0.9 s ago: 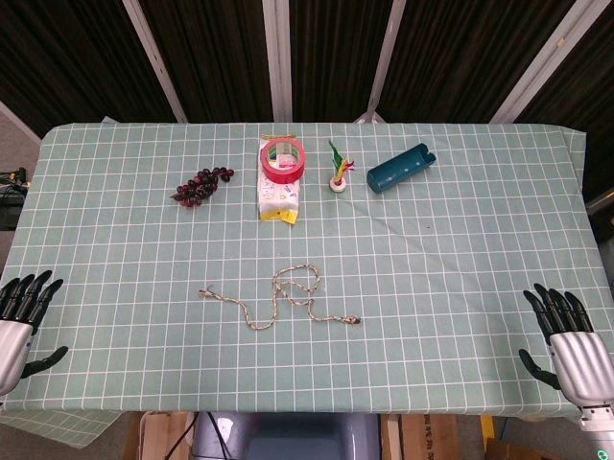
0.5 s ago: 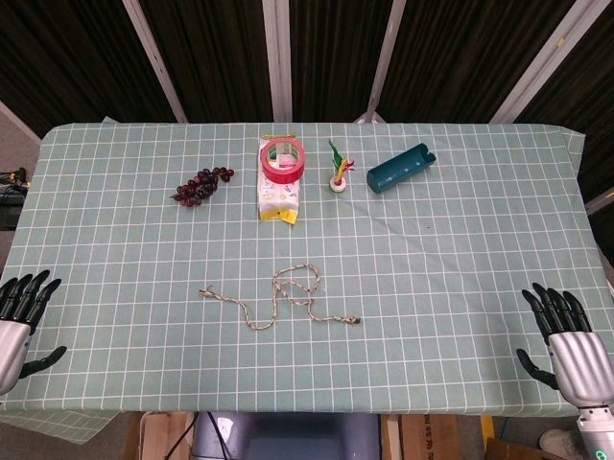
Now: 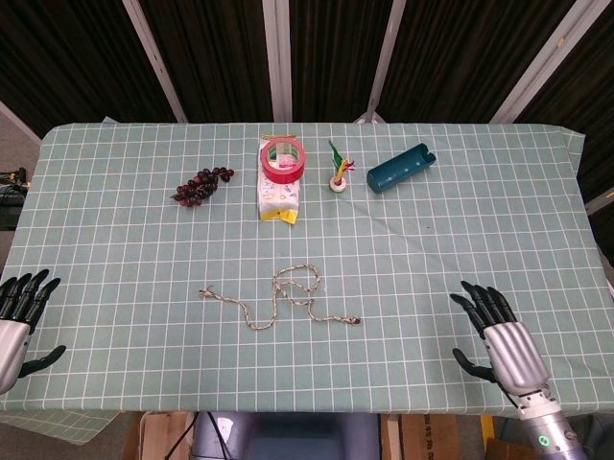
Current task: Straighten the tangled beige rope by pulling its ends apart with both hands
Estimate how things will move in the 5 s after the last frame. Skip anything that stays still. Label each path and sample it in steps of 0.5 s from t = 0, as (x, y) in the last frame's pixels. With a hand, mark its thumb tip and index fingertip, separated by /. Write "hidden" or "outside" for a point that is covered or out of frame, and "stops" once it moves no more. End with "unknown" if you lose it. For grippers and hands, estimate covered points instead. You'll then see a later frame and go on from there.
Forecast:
left robot hand: (64, 347)/(59, 279) (63, 346)/(57, 278) (67, 346)/(62, 278) (66, 344)/(61, 275) (67, 344)/(61, 276) (95, 333)/(100, 281) (165, 308)/(174, 284) (214, 303)/(221, 289) (225, 300)/(230, 290) (228, 302)/(232, 295) (226, 300)/(228, 296)
right robot hand: (455, 350)/(451, 294) (378, 340)/(372, 313) (352, 335)/(350, 319) (343, 326)/(342, 317) (342, 324)/(341, 319) (343, 325)/(343, 321) (348, 324)/(349, 320) (361, 318)/(361, 313) (365, 315)/(365, 310) (367, 313)/(368, 309) (371, 313)/(372, 309)

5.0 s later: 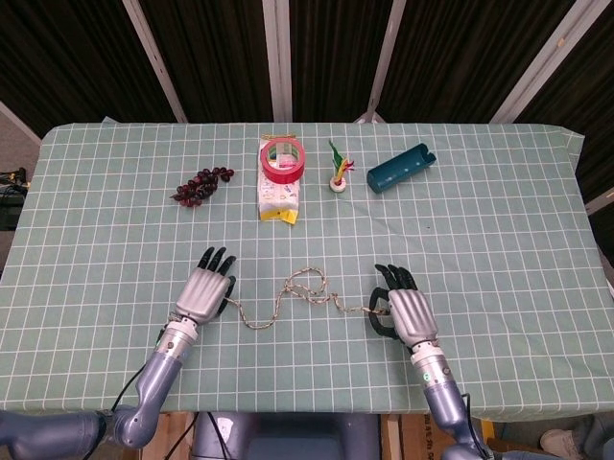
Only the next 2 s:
beige braided rope: (296, 297) (303, 289) (297, 292) (310, 299) (316, 303)
left robot hand: (226, 300)/(228, 296) (164, 287)/(165, 282) (124, 294)/(124, 289) (136, 307)/(136, 302) (130, 318)/(135, 287)
right robot hand: (371, 313)/(372, 309) (436, 288)/(436, 284) (475, 288)/(476, 285) (485, 293)/(486, 289) (488, 303)/(495, 277)

